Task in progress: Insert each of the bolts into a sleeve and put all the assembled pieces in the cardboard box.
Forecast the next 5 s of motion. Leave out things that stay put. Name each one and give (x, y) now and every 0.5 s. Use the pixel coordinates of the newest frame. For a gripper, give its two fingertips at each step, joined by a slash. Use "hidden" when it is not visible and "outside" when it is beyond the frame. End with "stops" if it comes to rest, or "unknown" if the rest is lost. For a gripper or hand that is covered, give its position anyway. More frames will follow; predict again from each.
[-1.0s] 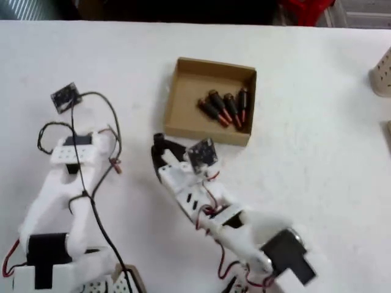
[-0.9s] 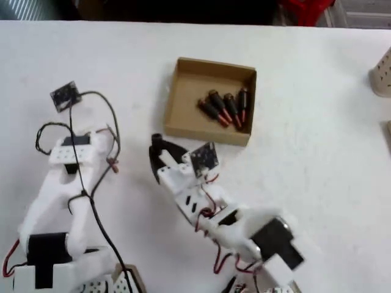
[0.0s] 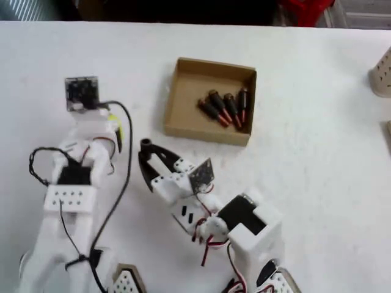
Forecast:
black sleeve: (146, 147) (147, 150) (144, 151) (143, 153) hidden hidden hidden (142, 153) (141, 151) (142, 153) (143, 155)
copper bolt: hidden (113, 101) (129, 108) (134, 114) (138, 121) (140, 132) (141, 140) (141, 144) (140, 142) (142, 145) (143, 148)
left gripper: (100, 116)/(108, 116) (109, 102)/(118, 101) (124, 109)/(134, 108) (130, 116)/(140, 114) (134, 123)/(144, 122) (137, 134)/(146, 133) (137, 142)/(150, 141) (136, 145)/(168, 148) (131, 141)/(179, 148) (122, 138)/(156, 142) (114, 135)/(134, 136)
right gripper: (141, 153)/(151, 145) (141, 155)/(152, 148) (139, 155)/(149, 148) (139, 156)/(149, 150) (140, 158)/(150, 152) (141, 163)/(150, 157) (140, 162)/(149, 156) (138, 158)/(148, 152) stops

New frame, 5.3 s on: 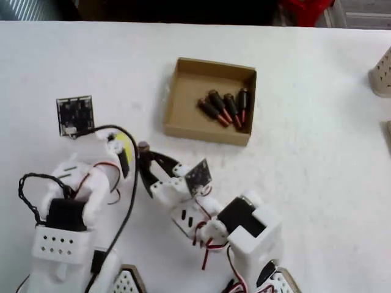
black sleeve: (144, 156) (171, 141) (198, 125) (228, 106) hidden hidden hidden (242, 101) stops
copper bolt: (144, 150) (171, 135) (199, 120) (229, 101) hidden hidden hidden (243, 106) stops
assembled bolt and sleeve: (220, 106) (220, 106) (220, 106) (220, 106) (220, 106) (219, 107) (215, 108) (213, 109) stops
assembled bolt and sleeve: (233, 110) (233, 110) (233, 110) (233, 110) (233, 111) (232, 112) (228, 113) stops
assembled bolt and sleeve: (243, 104) (243, 104) (243, 104) (243, 104) hidden hidden (235, 106) (232, 104) stops
left gripper: (109, 134)/(121, 132) (109, 153)/(120, 152) (110, 172)/(119, 171) (111, 182)/(121, 182) (112, 184)/(122, 184) (112, 184)/(122, 184) (112, 184)/(122, 184) (112, 184)/(122, 184) (108, 184)/(117, 184) (104, 186)/(113, 186) (103, 188)/(112, 188)
right gripper: (139, 159)/(150, 153) (166, 144)/(177, 139) (193, 128)/(204, 125) (223, 109)/(234, 108) (236, 99)/(248, 98) (237, 97)/(249, 96) (249, 92)/(261, 92) (274, 84)/(285, 85) (286, 94)/(296, 96) (277, 142)/(286, 142) (264, 193)/(272, 192)

